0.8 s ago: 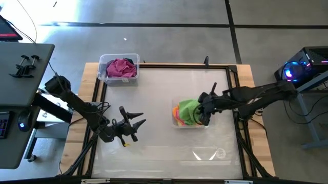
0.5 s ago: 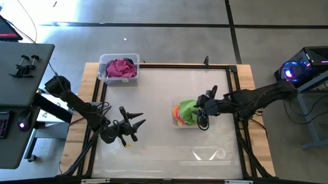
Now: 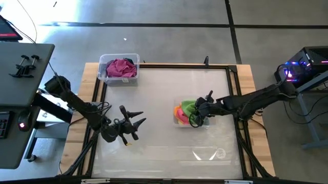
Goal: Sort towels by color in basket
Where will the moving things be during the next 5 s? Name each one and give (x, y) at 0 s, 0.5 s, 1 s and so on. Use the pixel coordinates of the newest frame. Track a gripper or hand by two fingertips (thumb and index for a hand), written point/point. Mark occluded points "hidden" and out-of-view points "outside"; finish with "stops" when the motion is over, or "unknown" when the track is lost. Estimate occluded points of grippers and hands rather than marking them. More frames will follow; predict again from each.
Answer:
green towel: (193, 111) (193, 112) (195, 113) (200, 113) (206, 114) (212, 115) stops
clear basket of bright towels: (191, 112) (191, 112) (192, 113) (196, 113) (204, 114) (212, 116) (215, 116) stops
robot's left gripper: (144, 112)/(146, 118) (138, 105)/(142, 111) (134, 103)/(137, 109) (134, 104)/(137, 110) (134, 105)/(137, 110) (134, 105)/(137, 110) (134, 105)/(137, 110) (138, 102)/(141, 107) (129, 87)/(129, 89) (117, 87)/(117, 87) (121, 93)/(121, 93)
robot's right gripper: (193, 112)/(195, 109) (186, 108)/(188, 104) (166, 113)/(167, 108) (170, 111)/(171, 106) (189, 114)/(190, 109) (191, 109)/(193, 104) (204, 109)/(203, 104) (211, 112)/(210, 107) (208, 113)/(208, 112) stops

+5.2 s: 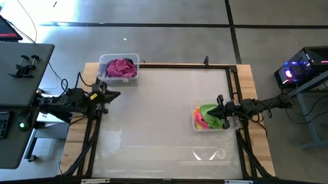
human hand: outside outside outside outside outside outside outside outside outside (1, 155)/(5, 149) (7, 137)/(13, 129)
robot's left gripper: (121, 93)/(121, 93) (126, 100)/(126, 100) (129, 103)/(129, 103) stops

